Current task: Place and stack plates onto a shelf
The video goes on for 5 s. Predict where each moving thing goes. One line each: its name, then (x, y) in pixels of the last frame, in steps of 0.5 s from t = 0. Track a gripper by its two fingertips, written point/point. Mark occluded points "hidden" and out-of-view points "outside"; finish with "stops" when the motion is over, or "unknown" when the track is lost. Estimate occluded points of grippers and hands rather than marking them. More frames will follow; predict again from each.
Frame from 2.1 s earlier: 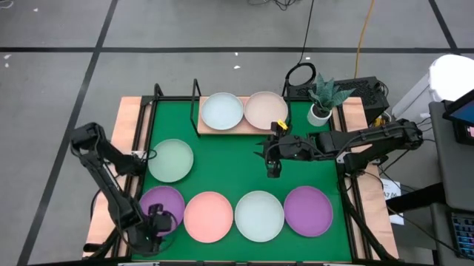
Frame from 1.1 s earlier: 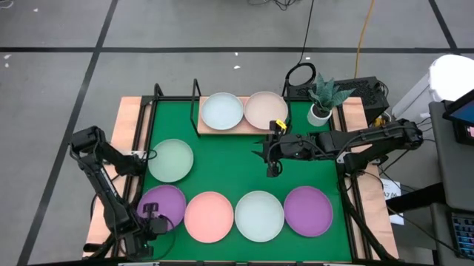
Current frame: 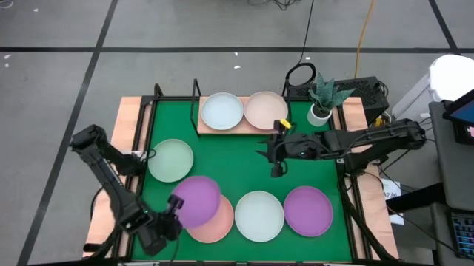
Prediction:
purple plate: (195, 202) (222, 160) (224, 117) (224, 113) (223, 109) stops
robot's left gripper: (181, 225)/(181, 225) (209, 181)/(209, 181) (218, 139)/(218, 140) (219, 124)/(219, 124) (221, 125)/(221, 125) (221, 124)/(221, 124) (220, 122)/(220, 125) (219, 121)/(219, 126) (203, 150)/(203, 155) (194, 186)/(193, 192) (187, 197)/(187, 203)
robot's right gripper: (255, 150)/(256, 143) (264, 155)/(265, 148) (272, 156)/(273, 149) (274, 161)/(275, 155) (273, 161)/(274, 154) (273, 161)/(274, 154) (273, 161)/(274, 154) (272, 162)/(273, 155) (264, 178)/(264, 171) (264, 210)/(264, 204) (282, 226)/(283, 220)

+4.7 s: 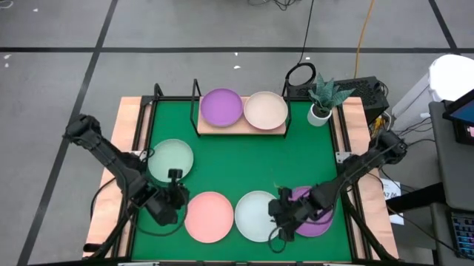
purple plate: (308, 211) (308, 211) (307, 210) (305, 204) (298, 192) (279, 171) (259, 143) (253, 123) (259, 115) (265, 109) (265, 110)
robot's left gripper: (191, 193)/(190, 199) (188, 197)/(187, 202) (191, 199)/(190, 205) (191, 200)/(190, 206) (192, 201)/(191, 206) (193, 202)/(192, 208) (193, 202)/(192, 207) (193, 202)/(192, 207) (191, 205)/(190, 211) stops
robot's right gripper: (270, 221)/(270, 215) (286, 230)/(287, 225) (287, 231)/(288, 225) (292, 224)/(292, 224) (291, 214)/(291, 214) (274, 194)/(274, 194) (254, 166)/(254, 166) (250, 136)/(250, 136) (255, 125)/(255, 125) (258, 125)/(258, 125) (259, 127)/(259, 127)

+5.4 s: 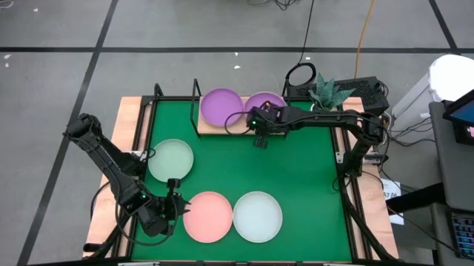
light green plate: (170, 160) (170, 160) (170, 160) (175, 161) (182, 163) (189, 165) (206, 153) (219, 123) (223, 104) stops
robot's left gripper: (190, 205)/(189, 211) (183, 194)/(183, 200) (177, 180)/(178, 185) (172, 171)/(174, 182) (174, 179)/(174, 179) (184, 188)/(184, 188) (199, 179)/(199, 179) (212, 142)/(212, 142) (220, 123)/(220, 123) stops
robot's right gripper: (256, 127)/(257, 124) (250, 148)/(251, 144) (249, 158)/(249, 154) (250, 159)/(250, 155) (250, 161)/(250, 157) (257, 161)/(258, 157) (264, 163)/(264, 161) (266, 167)/(266, 166) stops

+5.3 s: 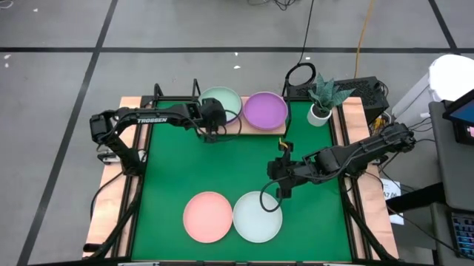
pale blue plate: (258, 216) (258, 216) (258, 216) (258, 216) (258, 216) (258, 216) (257, 214) (255, 205) (254, 186) (252, 150) (256, 118)
robot's left gripper: (218, 119)/(219, 123) (221, 122)/(222, 128) (219, 137)/(219, 144) (216, 161)/(215, 169) (215, 171)/(214, 179) (214, 173)/(213, 180) (215, 173)/(213, 180) (215, 173)/(213, 180) (212, 182)/(210, 189) (207, 192)/(205, 201) (204, 198)/(203, 206)
robot's right gripper: (267, 168)/(267, 167) (267, 168)/(267, 167) (262, 182)/(262, 181) (271, 219)/(271, 216) (275, 242)/(274, 238) (274, 241)/(272, 237) (274, 234)/(272, 231) (268, 225)/(268, 225) (263, 209)/(263, 209) (258, 174)/(258, 174) (258, 135)/(258, 135)

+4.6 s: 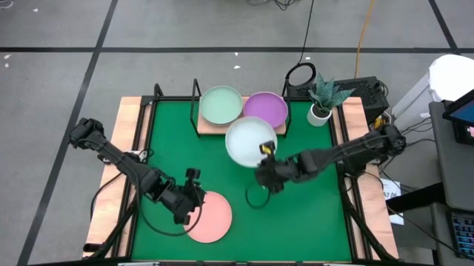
pale blue plate: (251, 142) (257, 112) (264, 104) (266, 107) stops
pink plate: (207, 216) (207, 216) (207, 216) (207, 216) (207, 216) (207, 216) (207, 216) (207, 216) (207, 215) (207, 208) (217, 188)
robot's left gripper: (207, 194)/(205, 202) (204, 199)/(202, 207) (202, 201)/(201, 210) (203, 201)/(201, 210) (203, 201)/(201, 209) (202, 201)/(201, 210) (192, 218)/(189, 226) (189, 230)/(185, 238) (191, 229)/(187, 235) (191, 230)/(191, 230) (202, 209)/(202, 209)
robot's right gripper: (257, 165)/(257, 165) (258, 132)/(258, 132) (262, 124)/(262, 124) (264, 126)/(264, 126) (262, 125)/(262, 123) (259, 133)/(259, 128) (256, 151)/(257, 145) (257, 155)/(257, 148) stops

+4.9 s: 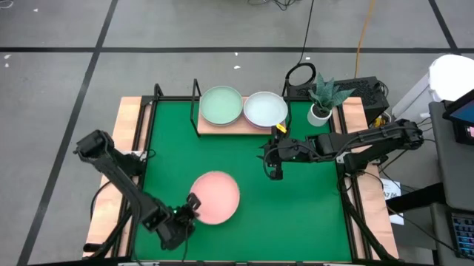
pink plate: (214, 197) (227, 151) (230, 116) (225, 104) (223, 102) (224, 101) (222, 100) (221, 100) (219, 94) (221, 101) (222, 103)
robot's left gripper: (199, 217)/(198, 217) (215, 171)/(215, 172) (222, 137)/(222, 137) (219, 123)/(219, 124) (217, 118)/(216, 120) (216, 117)/(216, 119) (215, 116)/(215, 117) (215, 115)/(214, 117) (215, 111)/(215, 113) (215, 114)/(215, 116) (218, 115)/(217, 121)
robot's right gripper: (256, 155)/(257, 148) (263, 151)/(264, 146) (266, 156)/(266, 155) stops

